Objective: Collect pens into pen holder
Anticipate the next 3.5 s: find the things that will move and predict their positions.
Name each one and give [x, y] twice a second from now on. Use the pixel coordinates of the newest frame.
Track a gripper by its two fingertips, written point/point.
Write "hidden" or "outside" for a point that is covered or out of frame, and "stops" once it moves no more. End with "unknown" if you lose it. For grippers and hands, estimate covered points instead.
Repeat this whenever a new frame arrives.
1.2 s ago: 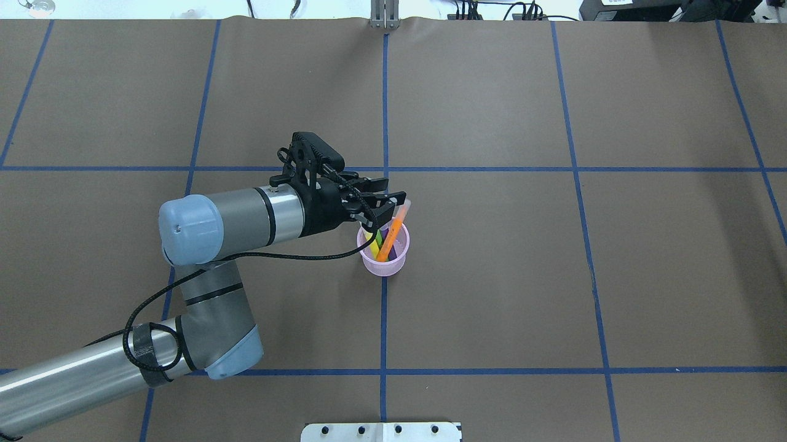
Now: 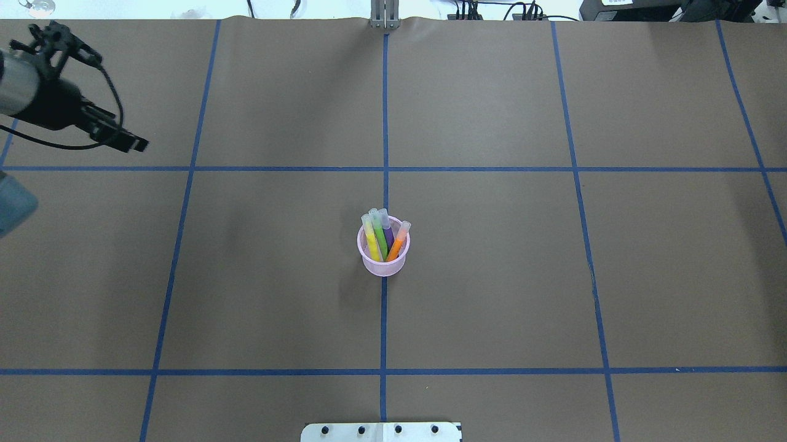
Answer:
robot's left gripper: [115, 120]/[146, 145] outside outside outside outside stops

